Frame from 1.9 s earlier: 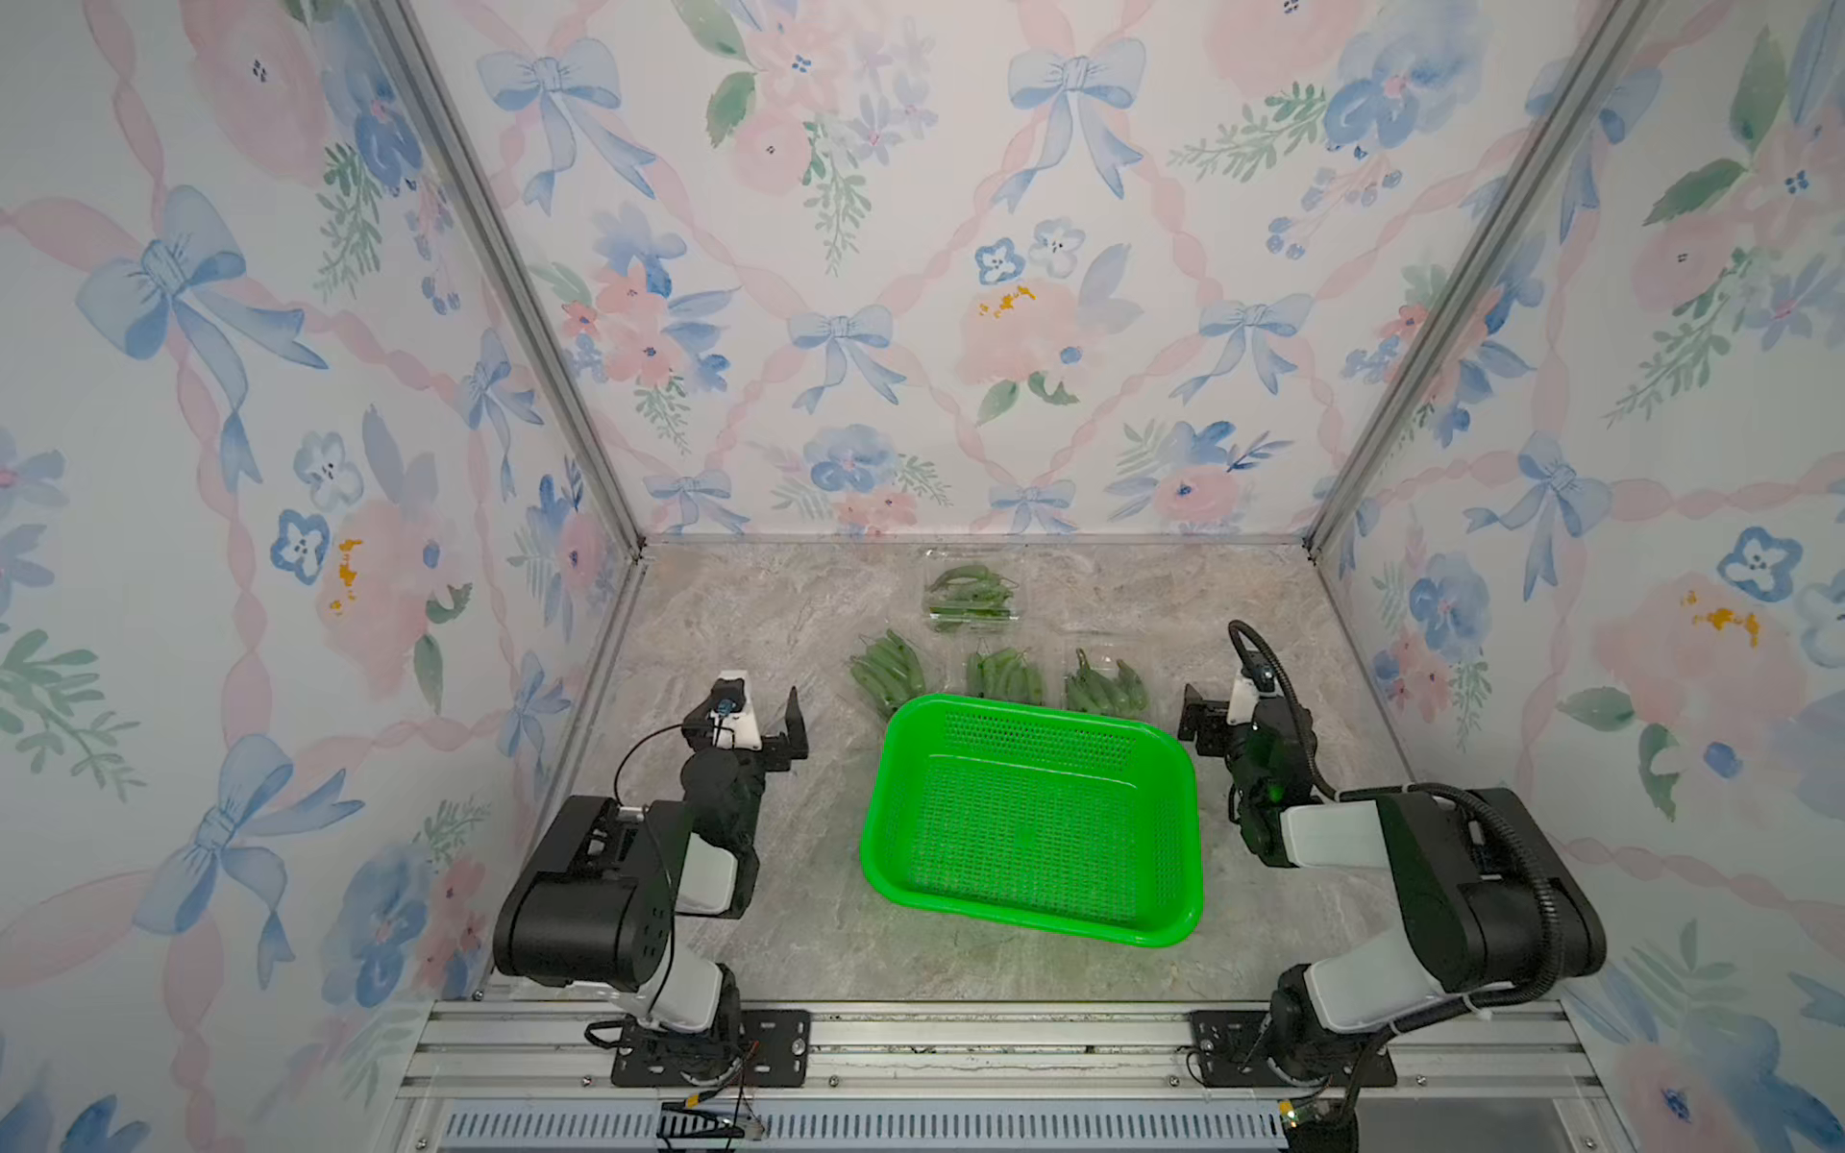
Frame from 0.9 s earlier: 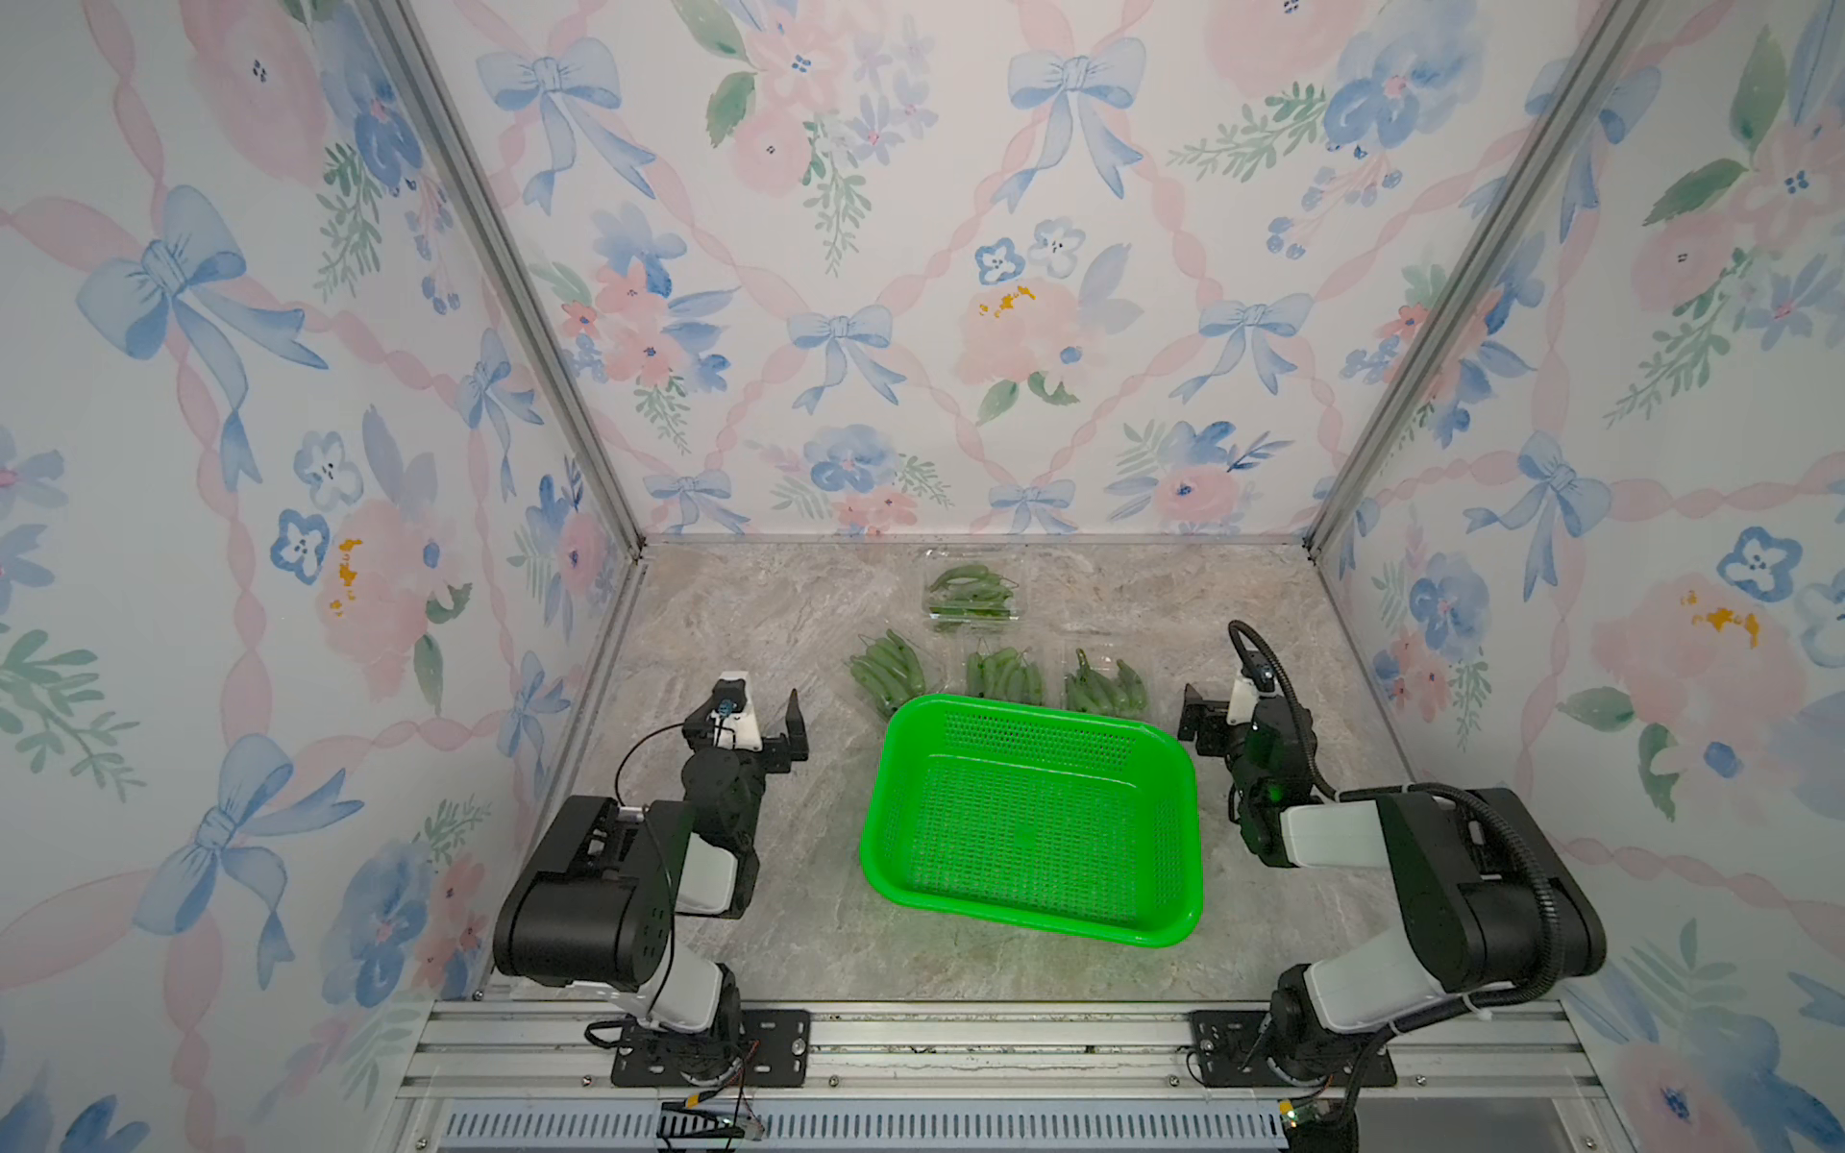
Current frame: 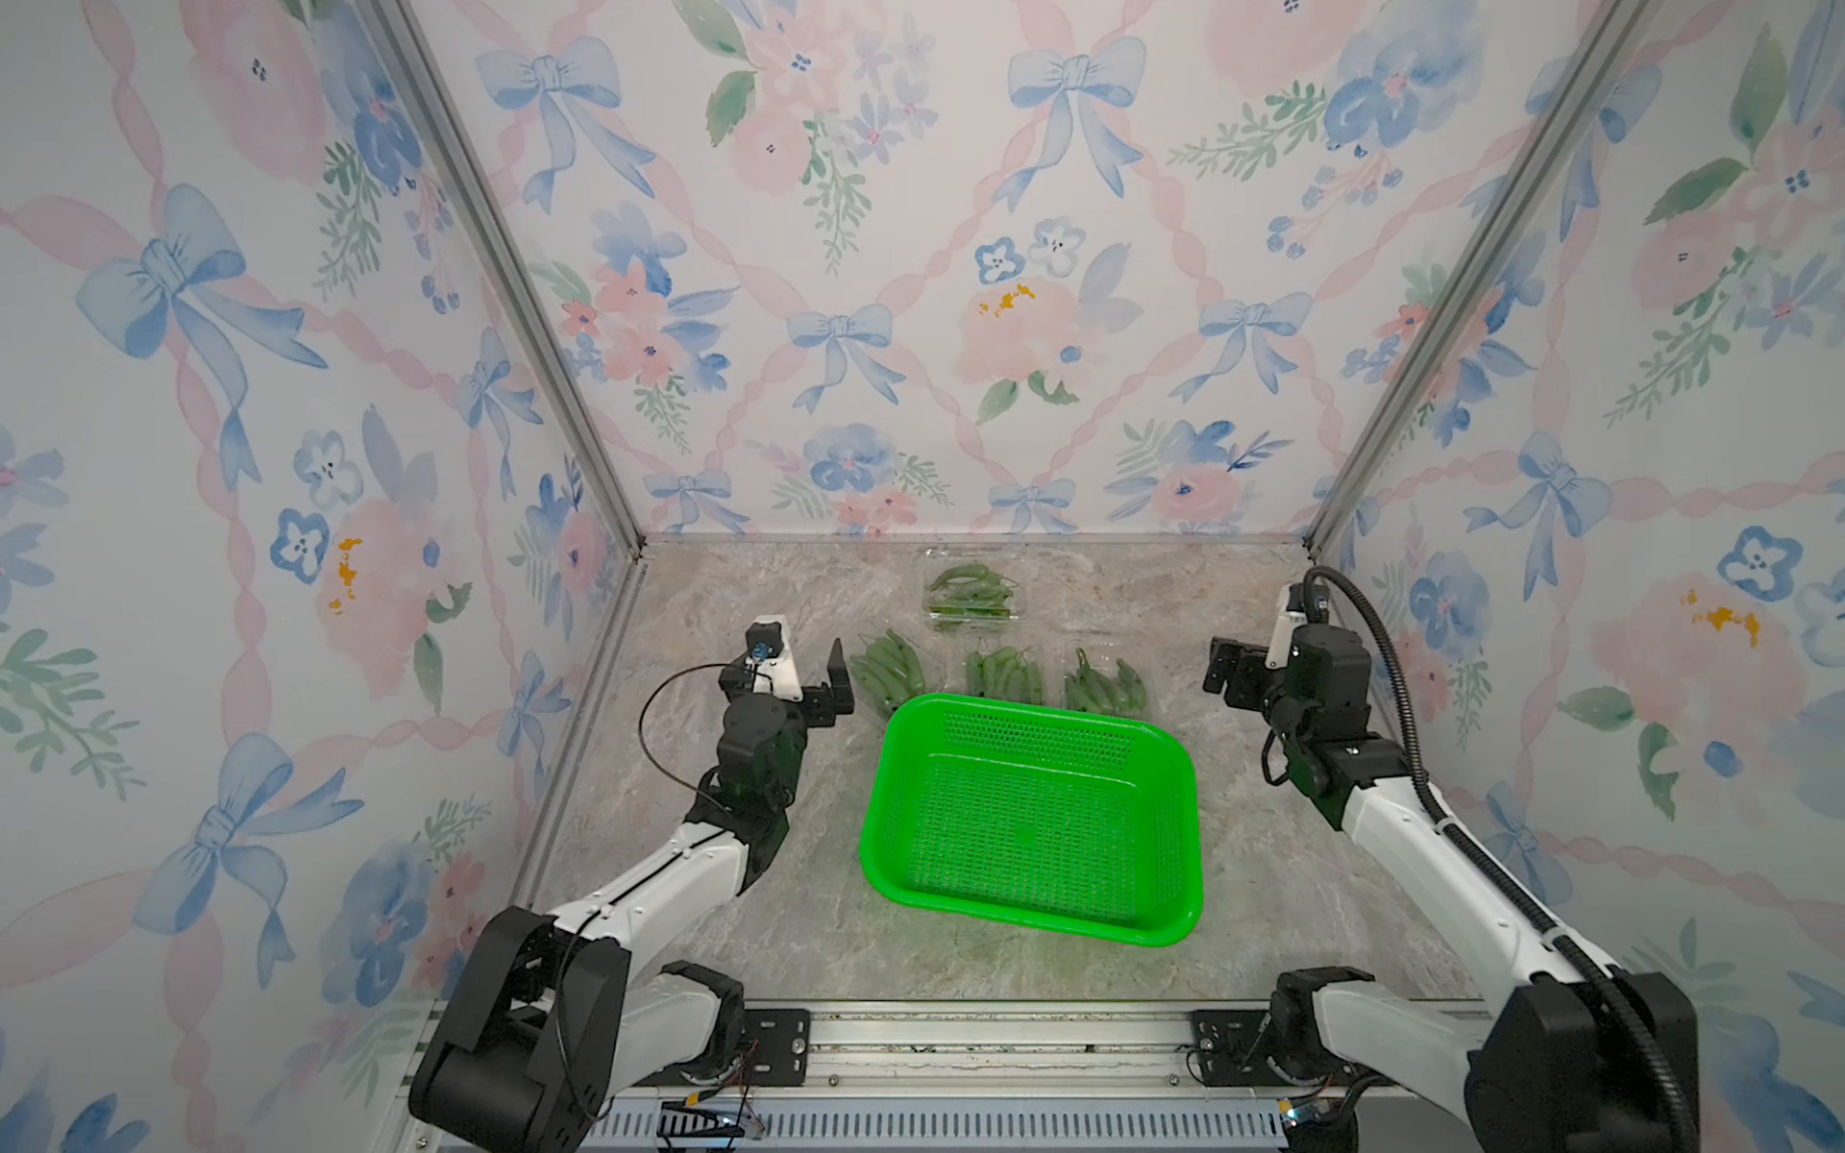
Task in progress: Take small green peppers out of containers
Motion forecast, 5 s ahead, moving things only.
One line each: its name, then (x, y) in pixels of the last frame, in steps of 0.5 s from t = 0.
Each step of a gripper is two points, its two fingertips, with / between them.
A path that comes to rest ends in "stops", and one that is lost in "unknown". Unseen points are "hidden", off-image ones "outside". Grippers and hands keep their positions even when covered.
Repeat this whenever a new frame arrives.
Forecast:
green plastic basket: (1032, 819) (1032, 819) (1032, 819) (1032, 819) (1073, 819) (1125, 811) (1147, 800) stops
robot's left gripper: (765, 645)/(839, 644) (824, 673)/(894, 677) (851, 707)/(918, 715) (859, 711)/(925, 723) (868, 723)/(933, 736) (900, 709)/(965, 727) (946, 679)/(1010, 707) (1004, 658)/(1059, 701) (1030, 661)/(1075, 715) (1038, 680)/(1077, 734) (1049, 680)/(1084, 730)
robot's right gripper: (1215, 644)/(1290, 656) (1171, 717)/(1247, 732) (1156, 798)/(1231, 813) (1158, 822)/(1212, 832) (1196, 822)/(1225, 826) (1238, 782)/(1282, 791) (1241, 710)/(1309, 725) (1247, 701)/(1311, 736) (1195, 795)/(1250, 834) (1190, 843)/(1239, 884) (1194, 848)/(1240, 889)

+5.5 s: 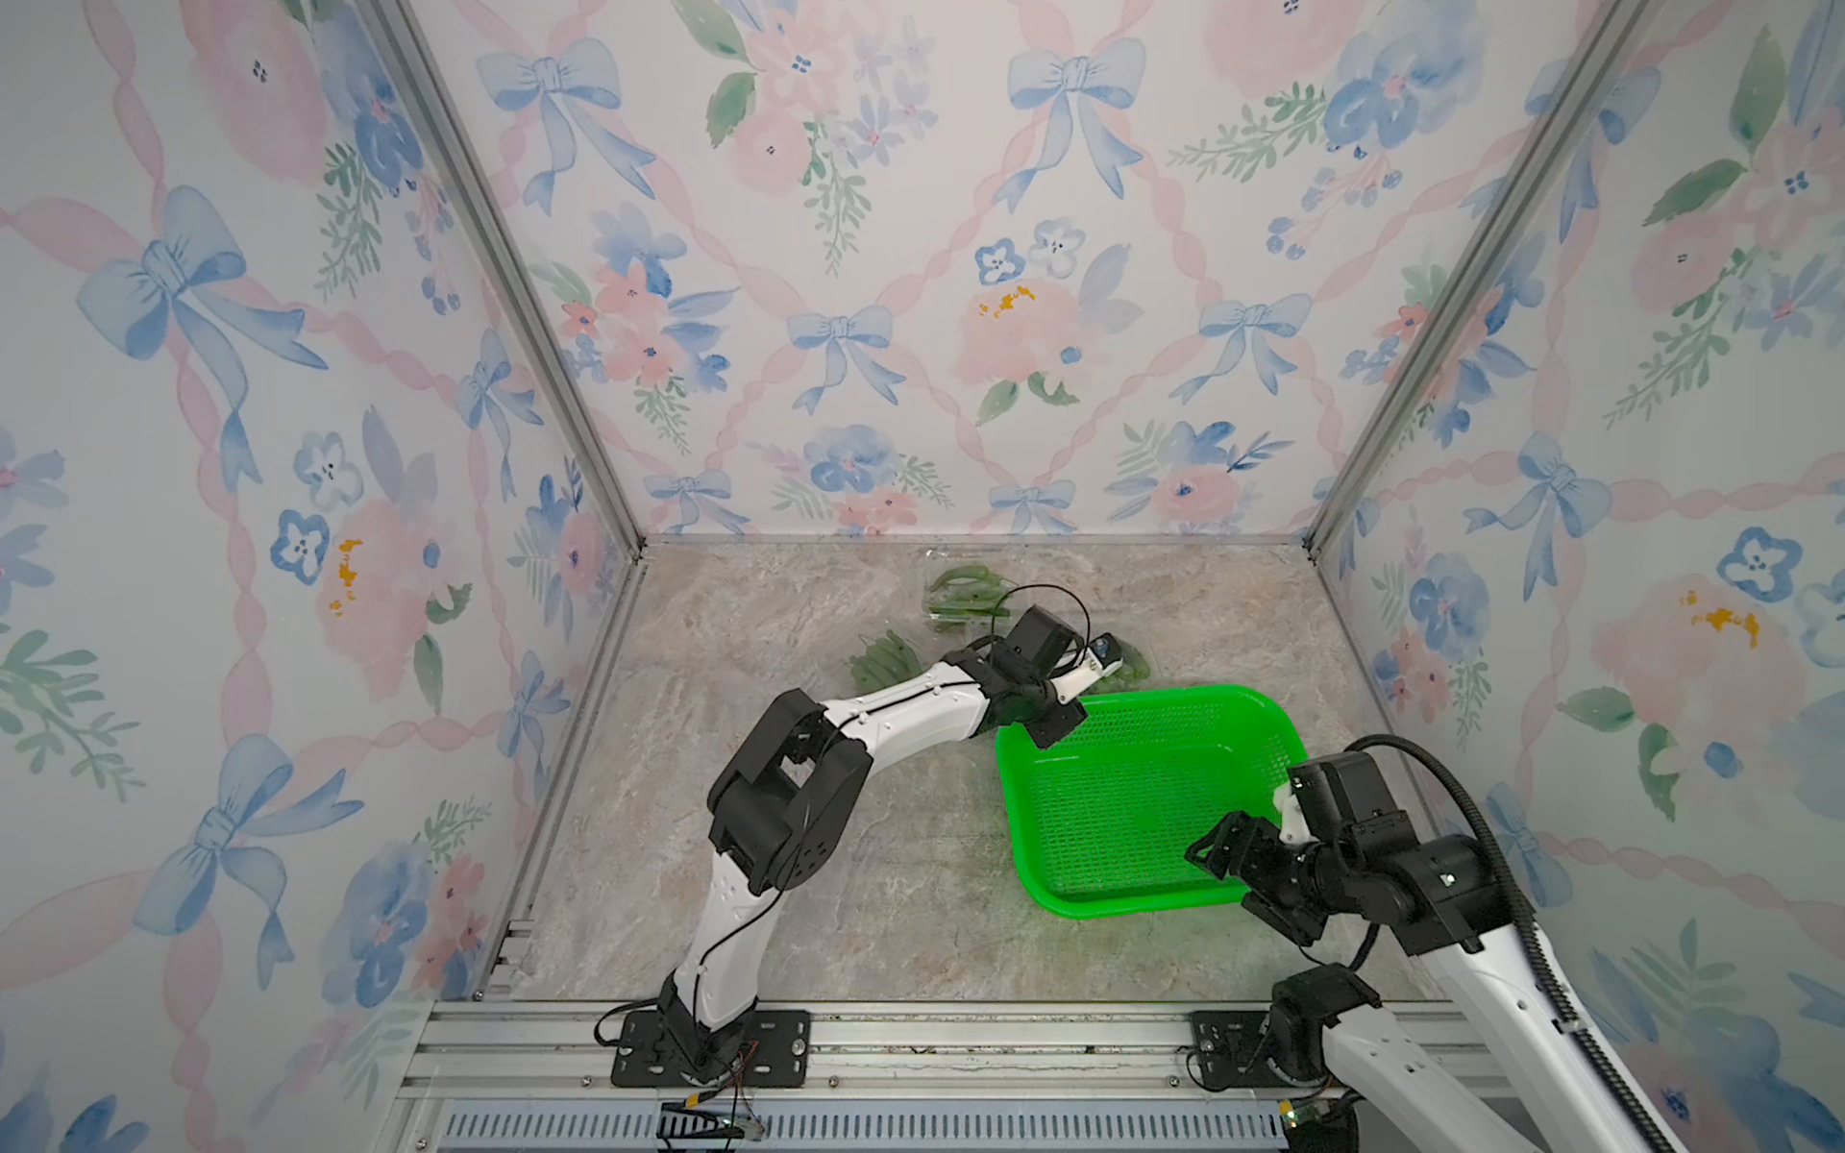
green plastic basket: (1162, 798) (1174, 788) (1183, 782) (1191, 770) (1208, 729) (1254, 718) stops
clear container of green peppers: (1107, 669) (1102, 659) (1094, 653) (1087, 646) (1070, 631) stops
robot's left gripper: (1064, 696)/(1081, 721) (1065, 704)/(1078, 721) (1072, 713)/(1083, 726) (1079, 723)/(1098, 740) (1094, 747)/(1117, 768) (1141, 751)/(1173, 780) (1126, 742)/(1170, 779) (1095, 717)/(1144, 756) (923, 690)/(982, 699) (900, 722)/(953, 720) (872, 729)/(923, 723)
robot's right gripper: (1190, 855)/(1242, 899) (1215, 824)/(1273, 870) (1229, 825)/(1282, 868) (1243, 807)/(1285, 841) (1268, 722)/(1313, 748) (1304, 691)/(1355, 723) (1315, 658)/(1376, 699) (1300, 634)/(1363, 671) (1131, 620)/(1190, 634) (1036, 679)/(1086, 688) (1011, 678)/(1059, 689)

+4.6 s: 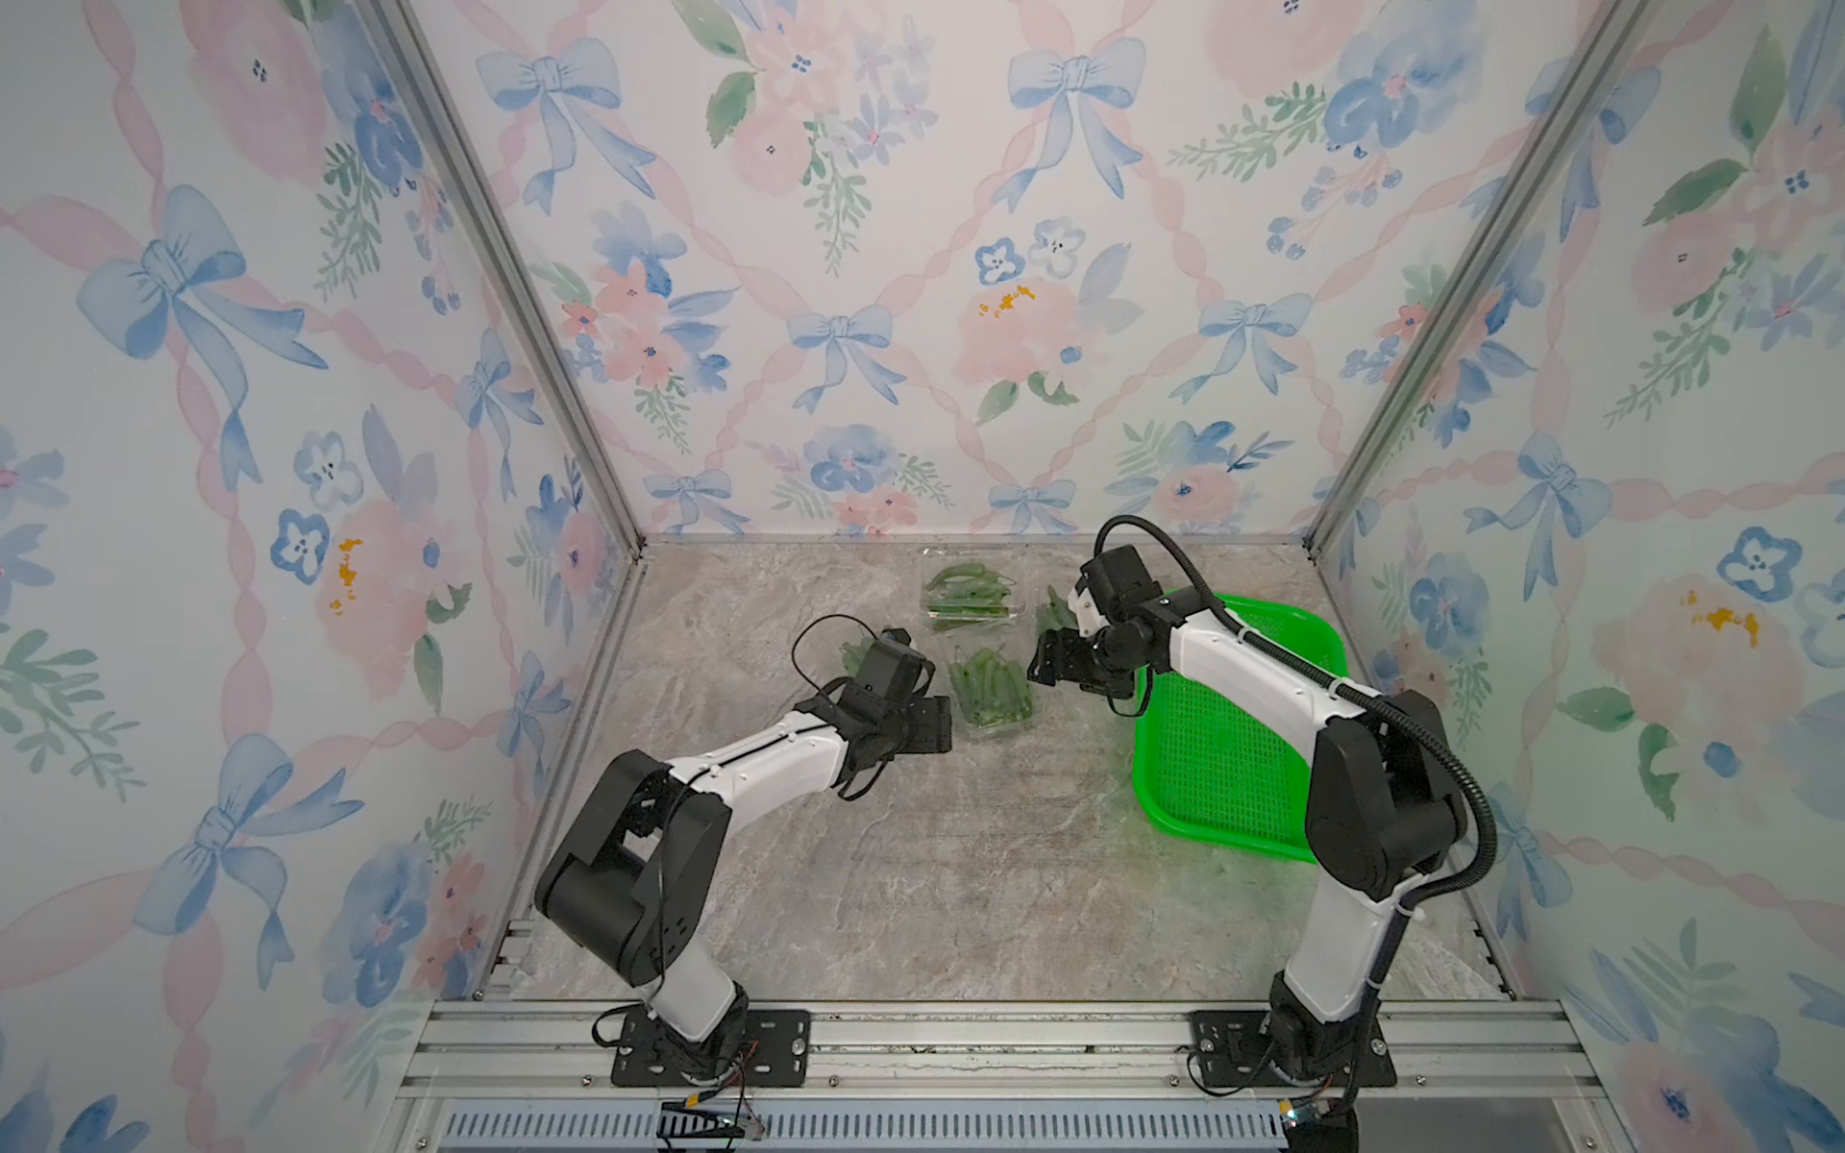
clear container of green peppers: (879, 675) (873, 663) (869, 661) (868, 660) (868, 660) (865, 658) (858, 652) stops
clear container of green peppers: (989, 692) (989, 692) (977, 697) (973, 699) (972, 700) (969, 701) (962, 702) (956, 703) (962, 717) (974, 749) (979, 757)
robot's left gripper: (898, 723)/(949, 721) (865, 728)/(915, 721) (860, 724)/(910, 716) (857, 729)/(906, 718) (890, 772)/(936, 763) (896, 787)/(939, 776) (898, 770)/(940, 759) (879, 749)/(919, 735) (878, 748)/(917, 734) (890, 801)/(931, 789) (863, 792)/(908, 779)
robot's right gripper: (1030, 675)/(1080, 685) (1008, 679)/(1057, 689) (985, 708)/(1030, 719) (991, 737)/(1045, 744) (1009, 630)/(1054, 634) (985, 632)/(1027, 635) (972, 628)/(1013, 630) (964, 663)/(1005, 664) (971, 683)/(1013, 684) (991, 731)/(1033, 729) (1010, 735)/(1065, 727)

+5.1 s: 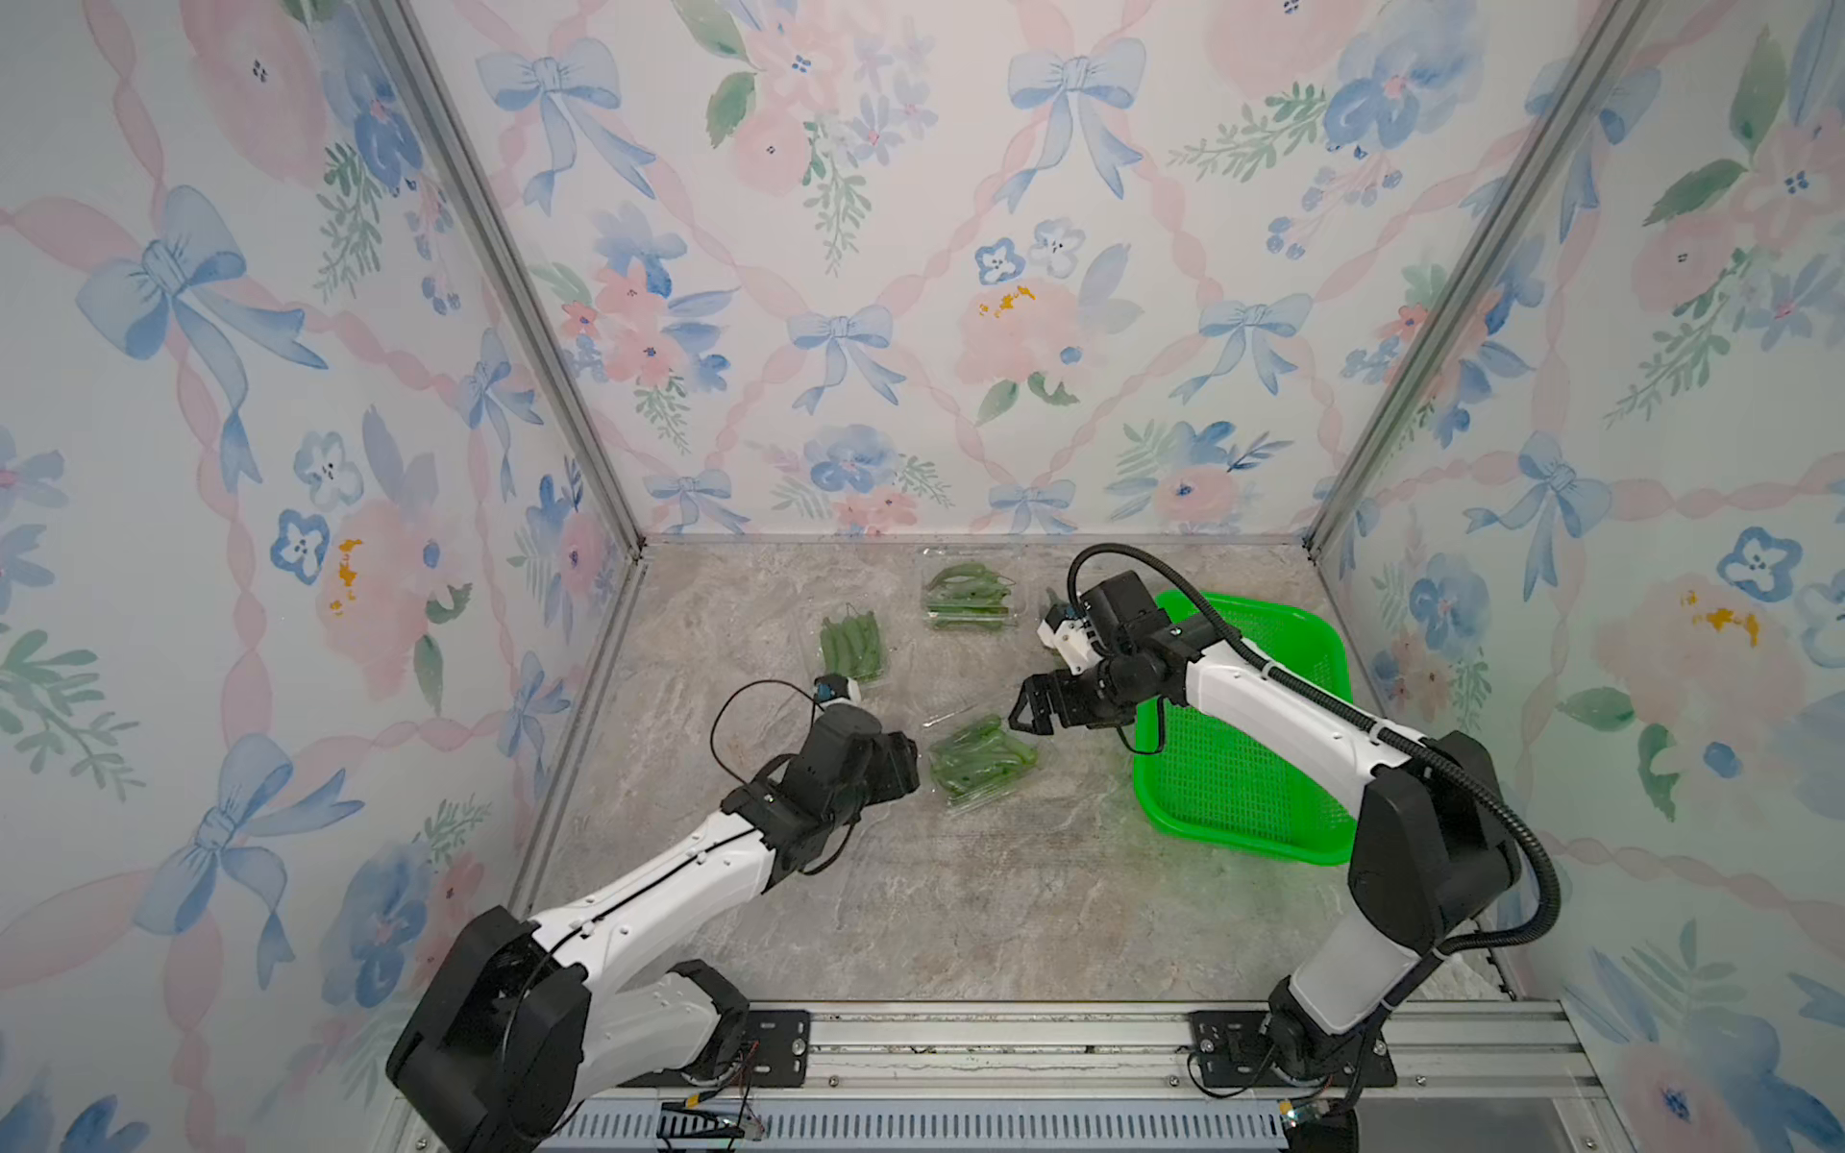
robot's left gripper: (868, 761)/(914, 748) (931, 685)/(978, 687) (938, 689)/(982, 693) (930, 722)/(973, 725) (926, 766)/(968, 767) (917, 819)/(962, 817) (888, 793)/(930, 786) (872, 795)/(909, 785) (885, 780)/(918, 769) (888, 767)/(919, 756) (873, 767)/(903, 755)
robot's right gripper: (1014, 722)/(1069, 717) (1011, 781)/(1059, 791) (980, 769)/(1026, 797) (1006, 728)/(1049, 765) (996, 693)/(1038, 729) (983, 684)/(1032, 714) (992, 698)/(1046, 723) (980, 713)/(1037, 731) (970, 727)/(1026, 744) (952, 738)/(1005, 752) (945, 733)/(995, 747)

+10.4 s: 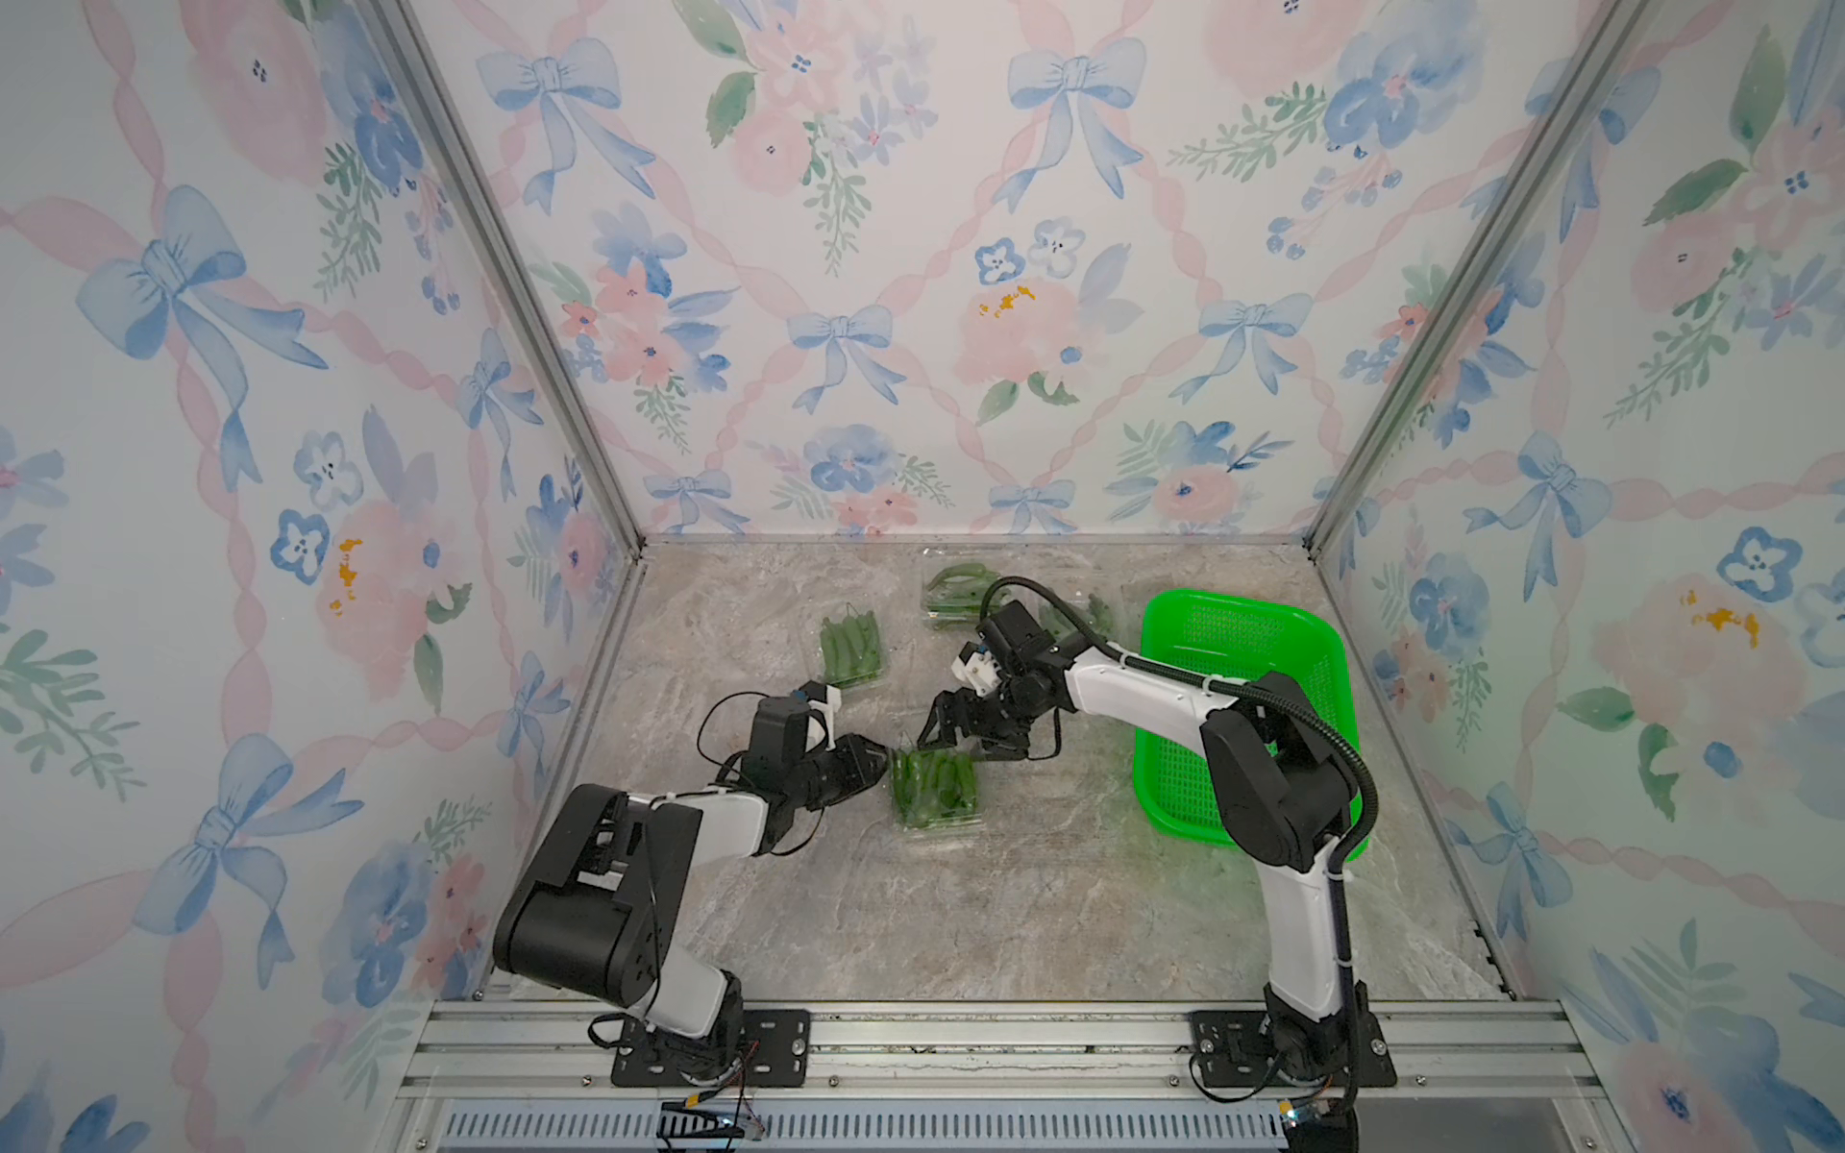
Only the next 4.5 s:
robot's right gripper: (921, 748)/(969, 758) (982, 717)/(1036, 718) (913, 774)/(958, 756) (882, 793)/(927, 772) (883, 789)/(924, 771) (877, 791)/(922, 773) (874, 789)/(918, 773) (867, 790)/(911, 775) stops

